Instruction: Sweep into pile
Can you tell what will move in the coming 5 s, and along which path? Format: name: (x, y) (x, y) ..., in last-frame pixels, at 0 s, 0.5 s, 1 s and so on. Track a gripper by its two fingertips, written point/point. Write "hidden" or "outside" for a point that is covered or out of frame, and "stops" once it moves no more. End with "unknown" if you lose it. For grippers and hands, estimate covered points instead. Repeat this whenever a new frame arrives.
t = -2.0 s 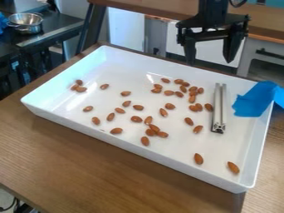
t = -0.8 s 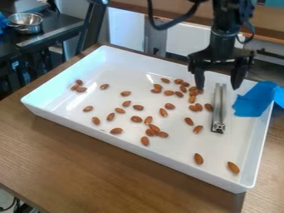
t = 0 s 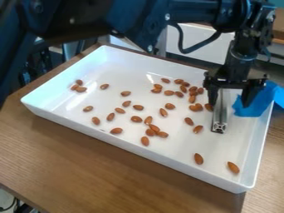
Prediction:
silver aluminium bar: (221, 108) (221, 108) (209, 106) (185, 106) (146, 104) (99, 103) (77, 102) (140, 93) (196, 97) (242, 120) (245, 137)
brown almonds: (156, 106) (156, 106) (155, 106) (150, 106) (138, 107) (117, 109) (106, 109) stops
black robot gripper: (212, 106)/(245, 108) (213, 108)/(233, 109) (201, 109)/(218, 107) (178, 110)/(194, 106) (138, 108)/(154, 103) (92, 107)/(108, 101) (70, 107)/(86, 102) (132, 99)/(149, 93) (187, 103)/(205, 96) (231, 122)/(252, 118) (234, 141)/(256, 141)

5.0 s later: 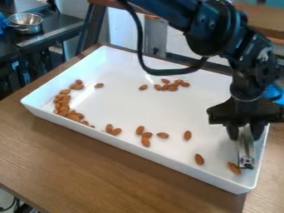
silver aluminium bar: (245, 137) (238, 144) (227, 141) (185, 128) (130, 116) (106, 109) (99, 102) (136, 98) (173, 94) (188, 93) (190, 94)
brown almonds: (106, 109) (106, 109) (106, 109) (103, 107) (94, 105) (87, 105) (81, 108) (82, 108) (82, 108) (83, 107) (84, 105)
black robot gripper: (234, 141)/(256, 141) (227, 144)/(249, 147) (217, 141)/(239, 143) (177, 125)/(195, 128) (122, 112)/(140, 116) (98, 104)/(116, 109) (91, 98)/(109, 102) (127, 98)/(145, 100) (164, 97)/(181, 98) (179, 97)/(196, 97) (181, 98)/(198, 98)

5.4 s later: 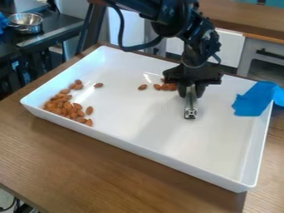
silver aluminium bar: (191, 96) (171, 92) (141, 85) (134, 75) (126, 79) (113, 88) (105, 99) (103, 111) (112, 122) (121, 132) (117, 135)
brown almonds: (84, 103) (81, 101) (76, 100) (75, 100) (73, 101) (69, 111) (68, 121) (69, 139) (73, 153) (74, 158) (74, 155)
white plastic tray: (153, 115) (152, 113) (152, 113) (152, 114) (153, 115) (154, 120) (156, 126) (162, 134) (168, 141) stops
blue tape: (258, 98) (258, 98) (258, 98) (258, 98) (258, 98) (259, 99) (260, 101) (263, 102) stops
black robot gripper: (183, 98)/(199, 98) (164, 94)/(180, 93) (134, 88)/(149, 85) (127, 79)/(139, 73) (118, 81)/(130, 75) (105, 91)/(116, 84) (96, 102)/(109, 94) (93, 116)/(105, 106) (104, 127)/(114, 116) (115, 138)/(125, 126) (111, 142)/(123, 130)

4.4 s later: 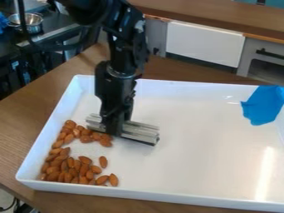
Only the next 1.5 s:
silver aluminium bar: (122, 129) (119, 136) (110, 129) (101, 122)
brown almonds: (75, 157) (74, 157) (73, 150) (72, 143)
white plastic tray: (171, 143) (170, 142) (168, 139) (165, 135)
black robot gripper: (114, 136)/(125, 124) (113, 143)/(125, 131) (104, 136)/(116, 125) (95, 129)/(107, 118)

